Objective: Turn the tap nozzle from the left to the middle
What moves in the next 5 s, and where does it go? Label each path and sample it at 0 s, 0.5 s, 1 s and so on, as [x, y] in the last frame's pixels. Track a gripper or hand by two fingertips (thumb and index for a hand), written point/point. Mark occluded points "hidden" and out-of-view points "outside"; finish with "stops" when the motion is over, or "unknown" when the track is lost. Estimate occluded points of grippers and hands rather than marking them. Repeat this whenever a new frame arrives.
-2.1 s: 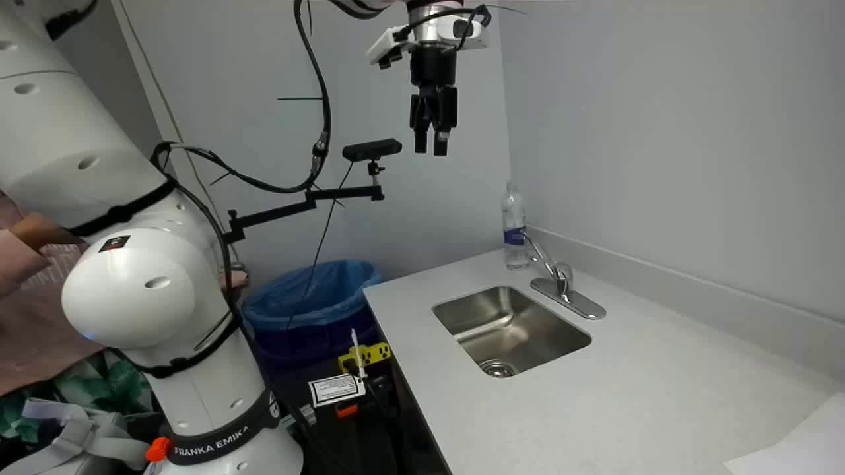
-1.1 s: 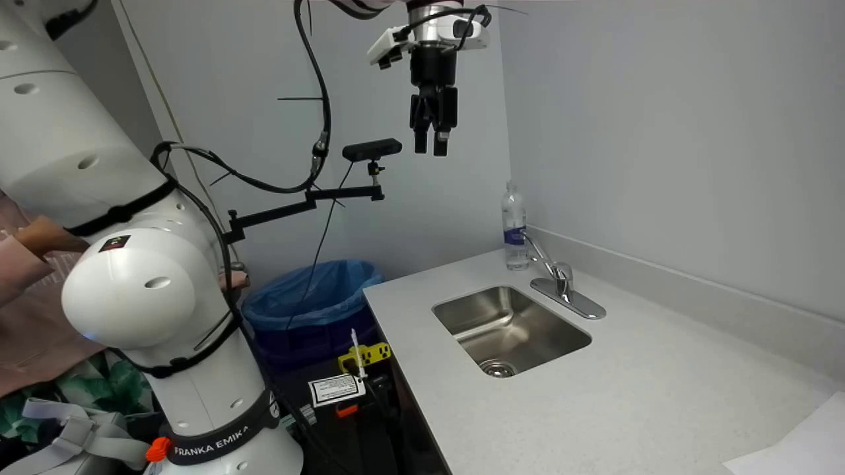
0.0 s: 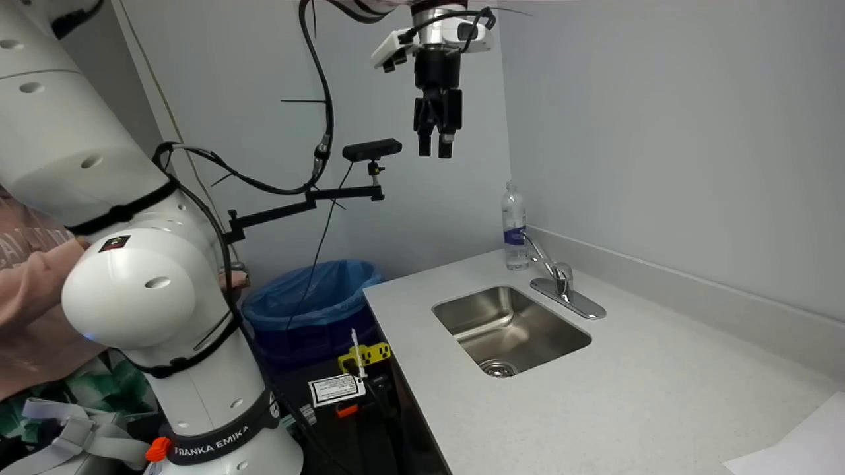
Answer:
gripper: [446, 157]/[427, 156] [481, 158]/[458, 161] [512, 157]/[484, 163] [522, 157]/[494, 162] [528, 172]/[500, 174] [529, 171]/[501, 173] [533, 177]/[505, 178] [550, 186]/[522, 185] [558, 199]/[531, 197] [558, 213]/[531, 210] [557, 218]/[531, 215]

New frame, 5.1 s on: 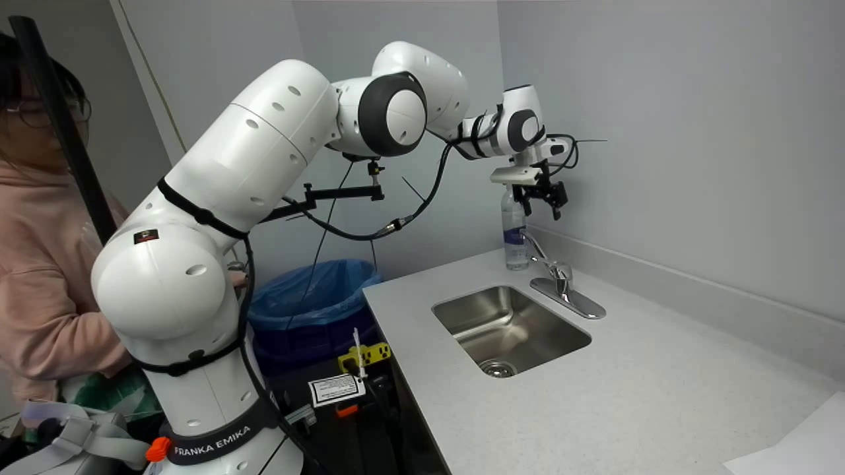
gripper: [557, 218]/[531, 215] [555, 224]/[529, 220] [555, 228]/[529, 223] [559, 227]/[534, 222] [556, 238]/[531, 231] [545, 243]/[522, 233] [554, 236]/[529, 228] [563, 231]/[538, 223] [559, 244]/[535, 235] [542, 248]/[520, 237] [530, 249]/[509, 236]

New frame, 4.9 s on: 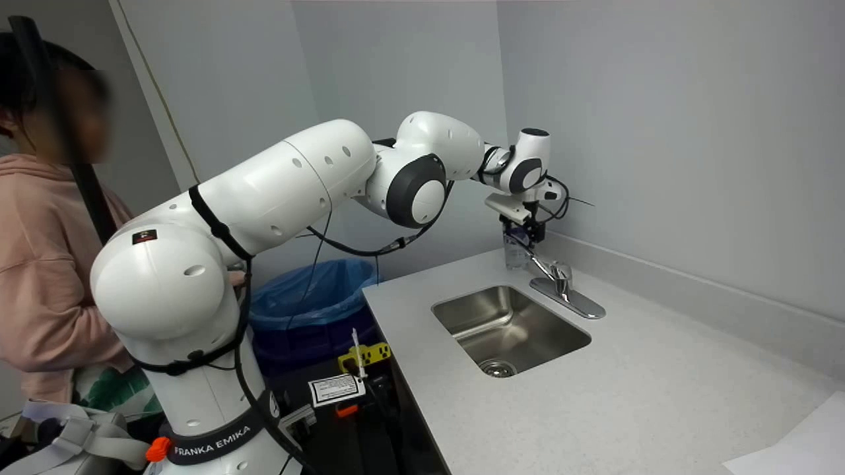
gripper: [531, 249]/[509, 236] [527, 249]/[511, 238] [522, 248]/[518, 245] [509, 247]/[508, 247] [496, 243]/[495, 242] [496, 240]/[491, 236] [511, 239]/[498, 230] [512, 234]/[511, 233] [509, 241]/[509, 241] stops

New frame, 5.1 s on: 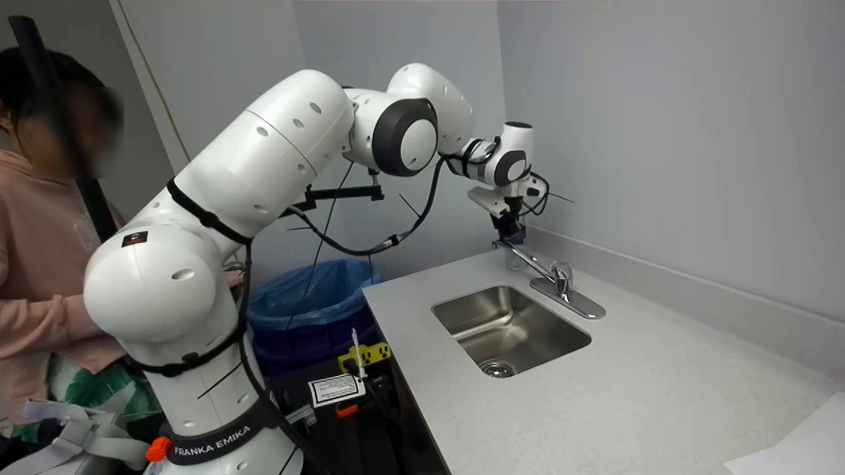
chrome tap nozzle: [524, 259] [523, 260] [521, 262] [520, 264] [519, 265] [520, 268] [525, 272] [531, 276] stops
hand on the left: outside outside outside [108, 306]/[129, 317] [106, 312]/[127, 324] [104, 319]/[126, 331] [101, 322]/[124, 335] [98, 323]/[121, 335] [96, 306]/[120, 318] [72, 272]/[103, 279] [50, 252]/[93, 250]
gripper: [504, 244]/[504, 244] [501, 247]/[501, 246] [498, 250]/[498, 250] [498, 251]/[497, 251] [497, 255]/[497, 254] [498, 260]/[498, 260] [506, 268]/[506, 268] [515, 274]/[515, 273] [518, 275]/[518, 275] [513, 263]/[513, 263] [507, 243]/[507, 243]

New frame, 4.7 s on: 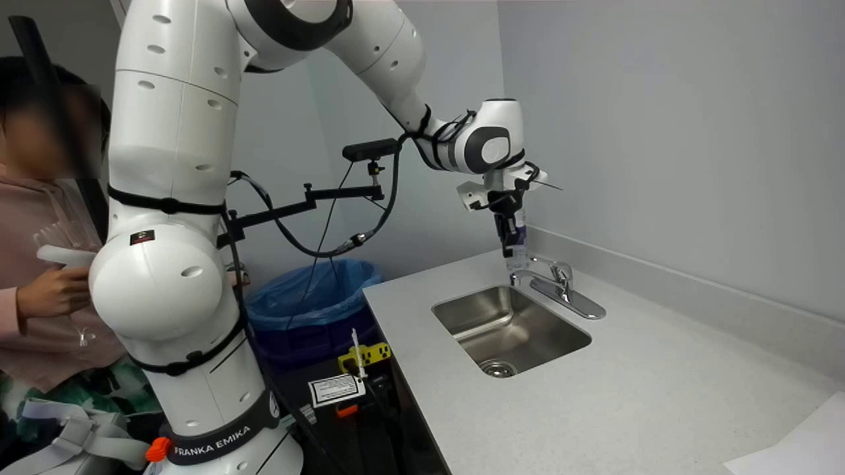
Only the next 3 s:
hand on the left: [63, 264]/[98, 269] [44, 245]/[90, 241] [40, 247]/[87, 241] [37, 250]/[84, 243] [34, 253]/[81, 245] [36, 288]/[68, 293] [37, 323]/[55, 341]
gripper: [509, 257]/[509, 257] [513, 235]/[513, 235] [531, 209]/[522, 206] [531, 198]/[513, 191] [522, 200]/[502, 190] stops

